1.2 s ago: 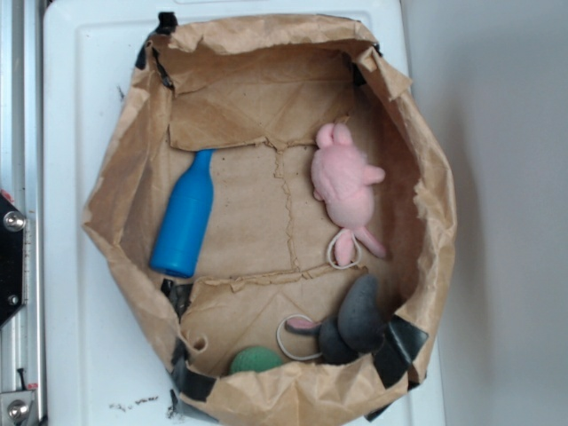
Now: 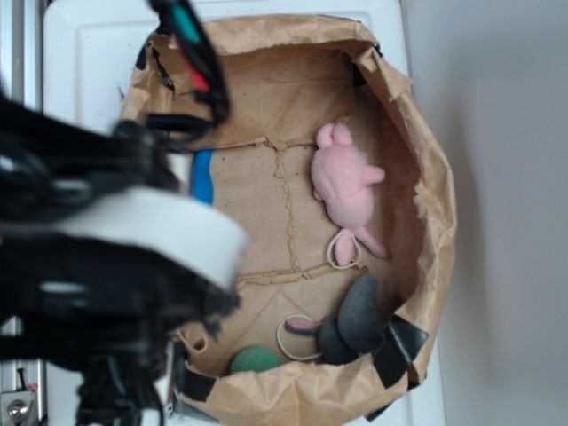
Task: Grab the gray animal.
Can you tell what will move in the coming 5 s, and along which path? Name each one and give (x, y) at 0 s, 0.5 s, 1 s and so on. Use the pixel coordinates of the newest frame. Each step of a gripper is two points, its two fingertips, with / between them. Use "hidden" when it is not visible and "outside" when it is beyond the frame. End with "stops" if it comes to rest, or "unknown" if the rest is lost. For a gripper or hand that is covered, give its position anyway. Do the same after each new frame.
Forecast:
gray plush animal: (348, 325) (348, 325) (348, 325) (348, 325) (348, 325) (348, 325) (349, 327) (350, 330) (370, 335) hidden hidden
black robot gripper: (177, 178)/(164, 311) (251, 166)/(231, 266) (249, 182)/(223, 266) (253, 197)/(236, 271) (286, 222)/(275, 293) (315, 246)/(306, 317) (313, 257)/(306, 326) (311, 268)/(306, 335) (346, 280)/(344, 344) (358, 295)/(362, 351) (347, 297)/(349, 347)

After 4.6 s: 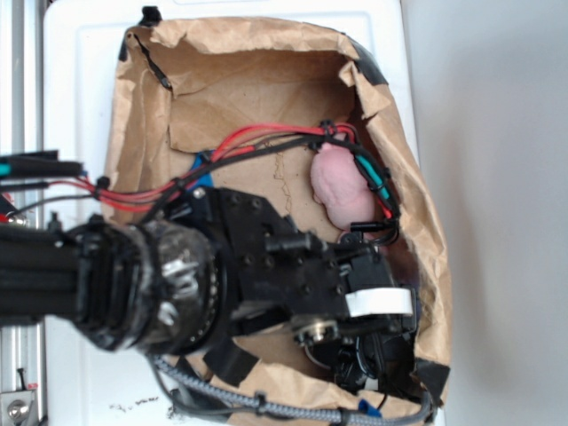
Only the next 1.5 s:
black robot gripper: (359, 297)/(364, 351) (344, 297)/(345, 346) (328, 297)/(327, 341) (315, 297)/(312, 337)

